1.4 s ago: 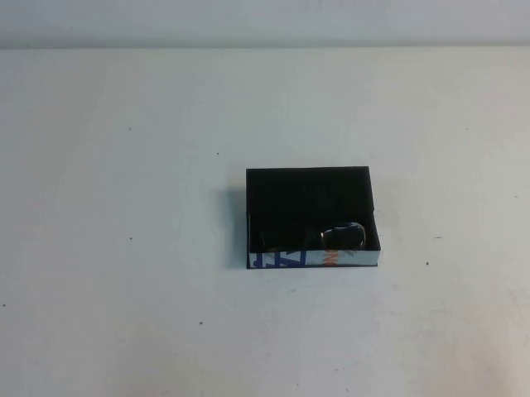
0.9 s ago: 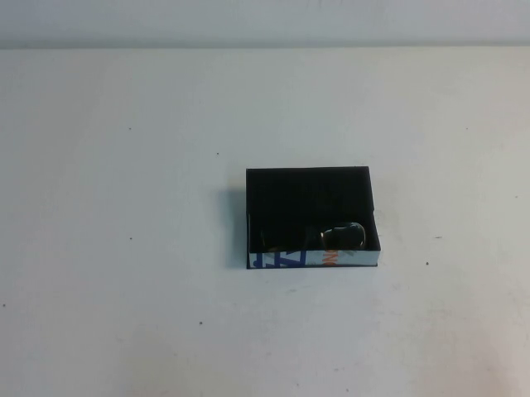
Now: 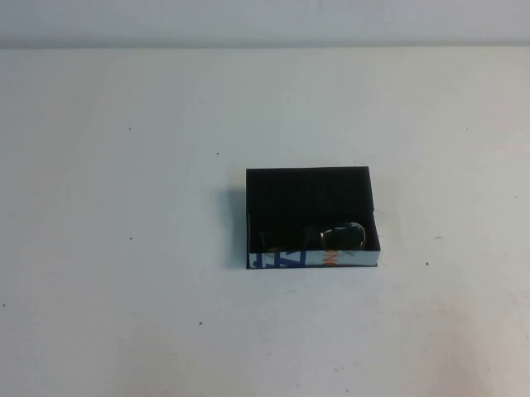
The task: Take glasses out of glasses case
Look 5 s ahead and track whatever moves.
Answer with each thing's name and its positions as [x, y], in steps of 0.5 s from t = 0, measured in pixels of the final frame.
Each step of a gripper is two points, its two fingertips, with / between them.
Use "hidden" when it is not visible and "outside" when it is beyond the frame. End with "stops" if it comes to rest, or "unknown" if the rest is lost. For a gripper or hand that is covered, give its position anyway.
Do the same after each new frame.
black-framed glasses: [313, 238] [313, 238] [313, 238] [315, 247] [316, 249] [316, 249] [315, 247] [316, 232] [369, 192] [452, 250] [479, 299]
robot's right gripper: outside outside outside [396, 208]/[396, 198] [330, 241]/[326, 220] [316, 244]/[313, 224] [311, 250]/[309, 230] [312, 242]/[312, 239] [332, 146]/[334, 144] [482, 260]/[486, 260] [476, 299]/[481, 300]

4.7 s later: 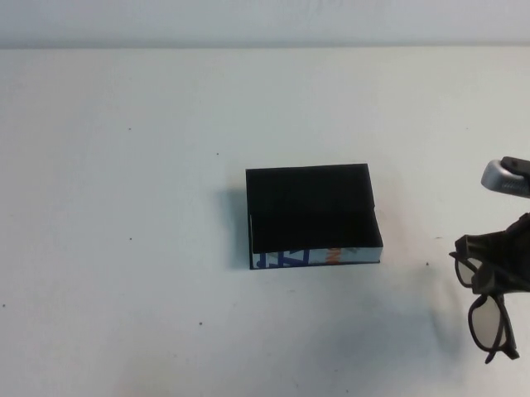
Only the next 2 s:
black-framed glasses: [484, 303] [475, 297] stops
robot's right gripper: [487, 296]/[491, 297] [471, 297]/[483, 299] [518, 213]/outside outside outside

